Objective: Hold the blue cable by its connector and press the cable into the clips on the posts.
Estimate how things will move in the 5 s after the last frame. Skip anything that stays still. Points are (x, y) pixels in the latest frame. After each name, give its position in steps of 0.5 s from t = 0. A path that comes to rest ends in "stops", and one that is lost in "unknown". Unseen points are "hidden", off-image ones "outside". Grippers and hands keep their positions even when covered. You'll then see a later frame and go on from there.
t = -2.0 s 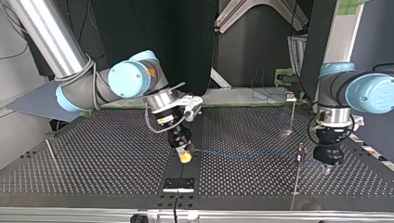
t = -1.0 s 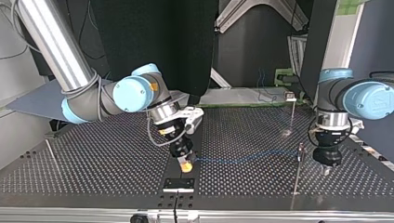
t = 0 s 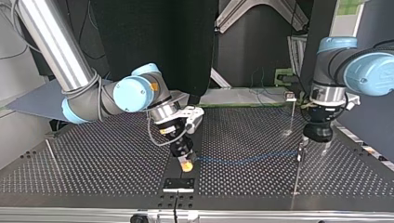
blue cable with connector: (270, 140) (267, 140) (264, 139) stops
robot's left gripper: (315, 148) (303, 127) (309, 131) (305, 132) (304, 136) (304, 136) (301, 135) (295, 142) (283, 152) (281, 167) (282, 170)

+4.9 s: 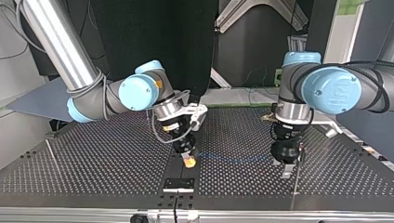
blue cable with connector: (261, 138) (261, 138) (261, 137) (262, 132) (262, 127) (260, 122) (258, 116) (257, 113) (254, 110) (252, 107) (250, 106)
robot's left gripper: (282, 170) (278, 169) (277, 167) (265, 153) (243, 135) (238, 121) (230, 108) (227, 99) (224, 97) (220, 92) (217, 88)
robot's right gripper: (192, 158) (193, 157) (193, 157) (195, 142) (194, 131) (183, 124) (182, 114) (179, 98) (174, 82) (170, 74) (165, 73)

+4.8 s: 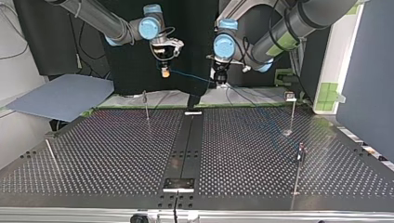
blue cable with connector: (251, 106) (248, 106) (246, 106) (242, 105) (239, 105) (235, 104) (233, 105) (233, 105) (233, 106) (231, 107) (230, 107)
robot's left gripper: (219, 88) (211, 86) (199, 82) (191, 78) (181, 76) (174, 78) (172, 81) (168, 81) (166, 84) (164, 87) (156, 95)
robot's right gripper: (167, 72) (164, 73) (158, 72) (149, 68) (143, 73) (134, 77) (127, 77) (128, 79) (130, 84) (121, 87) (117, 91)

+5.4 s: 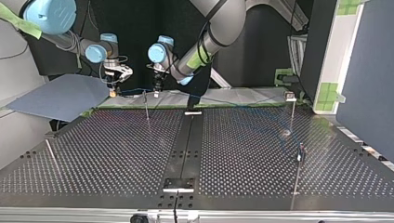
robot's left gripper: (157, 96) (158, 97) (158, 101) (159, 100) (162, 98) (163, 99) (164, 106) (166, 109) (167, 112) (164, 109) (161, 102)
robot's right gripper: (116, 93) (116, 93) (118, 92) (119, 93) (119, 94) (118, 96) (116, 98) (112, 102) (111, 104) (112, 104) (114, 104)

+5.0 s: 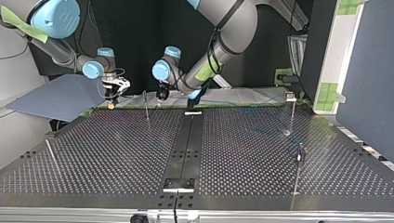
robot's left gripper: (161, 102) (160, 87) (146, 87) (147, 84) (147, 84) (148, 83) (149, 83) (150, 80) (150, 85) (157, 83) (167, 77)

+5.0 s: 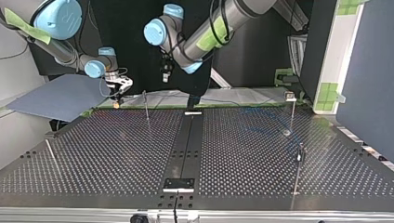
blue cable with connector: (234, 108) (234, 108) (234, 108) (232, 108) (228, 108) (225, 107) (224, 104) stops
robot's left gripper: (167, 77) (178, 73) (179, 72) (182, 74) (193, 76) (197, 66) (201, 53) (207, 45) stops
robot's right gripper: (120, 103) (121, 103) (121, 106) (115, 109) (111, 114) (106, 119) (97, 121) (92, 118) (94, 114) stops

